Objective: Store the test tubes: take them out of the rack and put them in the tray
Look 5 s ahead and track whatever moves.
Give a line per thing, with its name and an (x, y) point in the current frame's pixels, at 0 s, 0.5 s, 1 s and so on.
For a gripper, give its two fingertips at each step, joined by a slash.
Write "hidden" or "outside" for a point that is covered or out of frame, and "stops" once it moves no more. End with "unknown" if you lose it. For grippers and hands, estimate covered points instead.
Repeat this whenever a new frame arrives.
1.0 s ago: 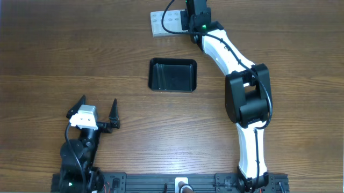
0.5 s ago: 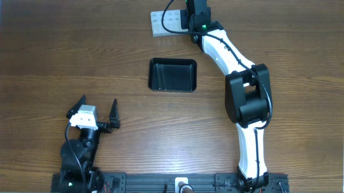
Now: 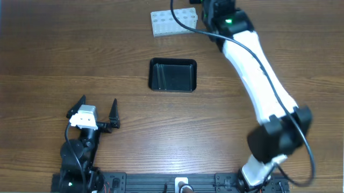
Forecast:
clear test tube: hidden (177, 64) (176, 70) (177, 75) (179, 76) (185, 78) stops
robot's right gripper: outside (181, 30)/(183, 30) (176, 52)/(177, 52) (175, 58)/(178, 58) (171, 55)/(184, 55) (239, 1)/(275, 1) (246, 70)/(280, 72) (247, 95)/(277, 98) stops

